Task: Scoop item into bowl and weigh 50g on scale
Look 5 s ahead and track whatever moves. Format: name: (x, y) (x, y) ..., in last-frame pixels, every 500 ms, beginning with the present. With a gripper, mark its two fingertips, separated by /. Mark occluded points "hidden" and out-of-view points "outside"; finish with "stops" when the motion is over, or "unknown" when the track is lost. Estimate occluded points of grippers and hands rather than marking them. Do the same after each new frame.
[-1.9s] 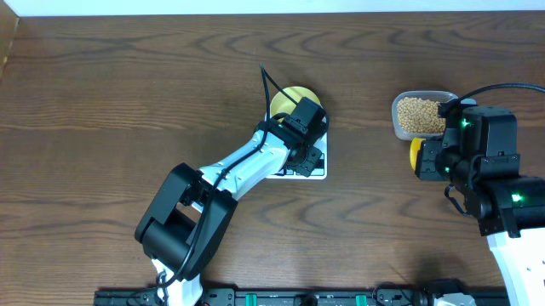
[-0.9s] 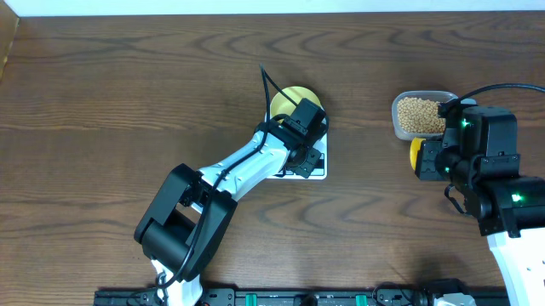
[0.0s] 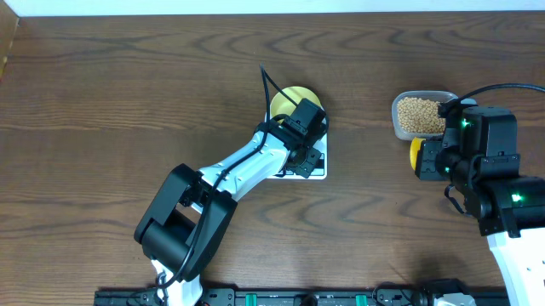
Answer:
robot's left gripper: (302, 160)/(303, 161) (301, 160)/(302, 161) (301, 160)/(302, 160) (301, 160)/(302, 160) (301, 160)/(302, 160) (299, 158)/(300, 159) (298, 158)/(299, 159) (298, 158)/(299, 159) (284, 167)/(285, 168) (247, 153)/(285, 173) (188, 142)/(231, 155)

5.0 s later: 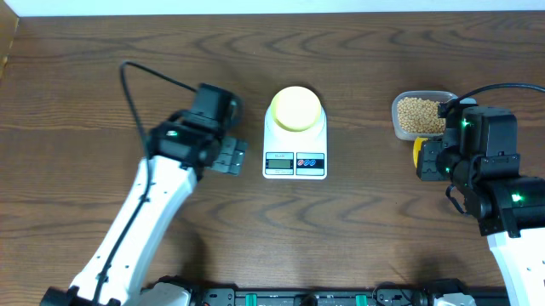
yellow measuring scoop: (429, 153) (429, 156) (427, 161) (426, 163) (425, 166) (428, 162) (431, 155) (432, 147) (433, 139) stops
robot's left gripper: (188, 142)/(231, 155) (173, 141)/(213, 159) (157, 142)/(198, 157) (157, 142)/(198, 157) (157, 142)/(198, 157) (157, 142)/(198, 157) (157, 142)/(198, 157) (157, 142)/(198, 157) (162, 143)/(204, 156) (182, 168)/(227, 172) (215, 151)/(259, 155)
robot's right gripper: (428, 144)/(428, 144) (428, 150)/(428, 150) (428, 152)/(428, 152) (429, 153)/(429, 153) (432, 154)/(432, 154) (434, 153)/(434, 153) (434, 150)/(434, 150) (435, 134)/(435, 134) (435, 130)/(435, 130) stops

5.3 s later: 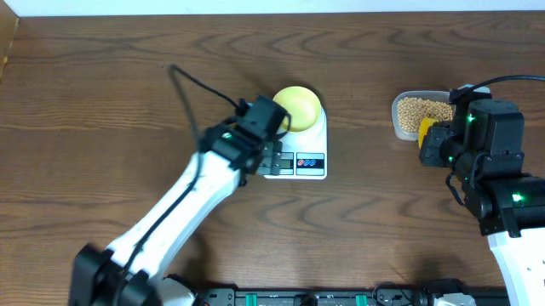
robot's left gripper: (224, 150)/(266, 156) (254, 149)/(293, 162) (258, 153)/(296, 163) (262, 151)/(300, 159) (271, 154)/(307, 164) (270, 154)/(306, 162) (265, 151)/(302, 157) stops

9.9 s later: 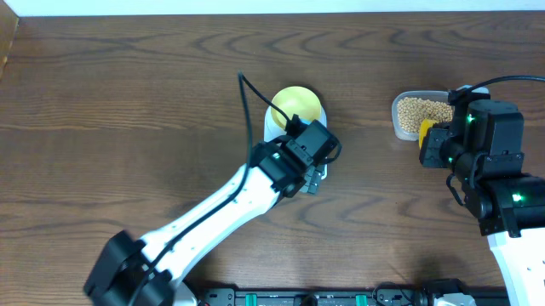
yellow measuring scoop: (433, 135) (434, 135) (434, 135) (434, 135) (434, 135) (434, 134) (434, 133) (434, 135) (440, 138) (442, 126) (438, 118)
robot's left gripper: (268, 157)/(307, 171) (276, 177)/(311, 204) (253, 159)/(290, 180) (245, 146)/(281, 167) (244, 142)/(278, 166) (246, 136)/(281, 163) (244, 151)/(278, 178) stops
robot's right gripper: (435, 128)/(435, 128) (435, 128)/(435, 128) (435, 128)/(435, 128) (435, 128)/(435, 128) (435, 128)/(435, 128) (435, 127)/(435, 127) (435, 125)/(435, 125) (435, 128)/(435, 128) (444, 132)/(444, 132) (452, 106)/(452, 106) (441, 105)/(441, 105)

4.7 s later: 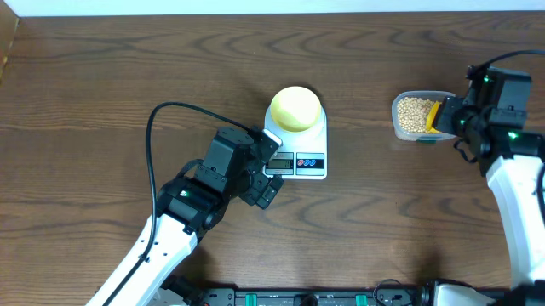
robot's right gripper: (446, 108)/(446, 108) (442, 102)/(442, 102) (436, 108)/(436, 108) (422, 109)/(422, 109) (430, 111)/(430, 111) (435, 115)/(435, 115) (430, 113)/(430, 113) (440, 118)/(440, 118) (448, 118)/(448, 118) (455, 115)/(455, 115) (454, 112)/(454, 112)

